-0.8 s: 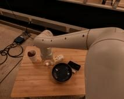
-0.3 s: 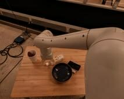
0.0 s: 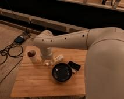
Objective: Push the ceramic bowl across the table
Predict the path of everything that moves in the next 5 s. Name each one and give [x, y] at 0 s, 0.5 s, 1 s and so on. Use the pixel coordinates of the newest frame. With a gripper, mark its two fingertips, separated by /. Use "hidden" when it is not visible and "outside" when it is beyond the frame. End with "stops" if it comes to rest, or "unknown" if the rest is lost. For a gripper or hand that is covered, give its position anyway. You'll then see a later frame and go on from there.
robot's right gripper: [43, 65]/[55, 64] [43, 66]/[55, 64] [43, 66]/[55, 64] [43, 66]/[55, 64] [43, 66]/[55, 64] [43, 66]/[55, 64] [43, 66]/[55, 64] [43, 66]/[55, 64] [45, 67]/[57, 65] [49, 72]/[61, 70] [51, 77]/[62, 75]

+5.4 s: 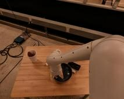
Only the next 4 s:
black ceramic bowl: [62, 73] [62, 73] [61, 75] [57, 79] [51, 82] [47, 81] [40, 81] [39, 81] [42, 82]
robot's right gripper: [51, 81]/[63, 78] [51, 84]/[62, 80] [47, 87]/[57, 83] [40, 91]/[51, 86] [33, 88]/[44, 82] [30, 87]/[41, 82] [27, 88]/[38, 82] [26, 86]/[38, 81] [26, 83]/[38, 78]

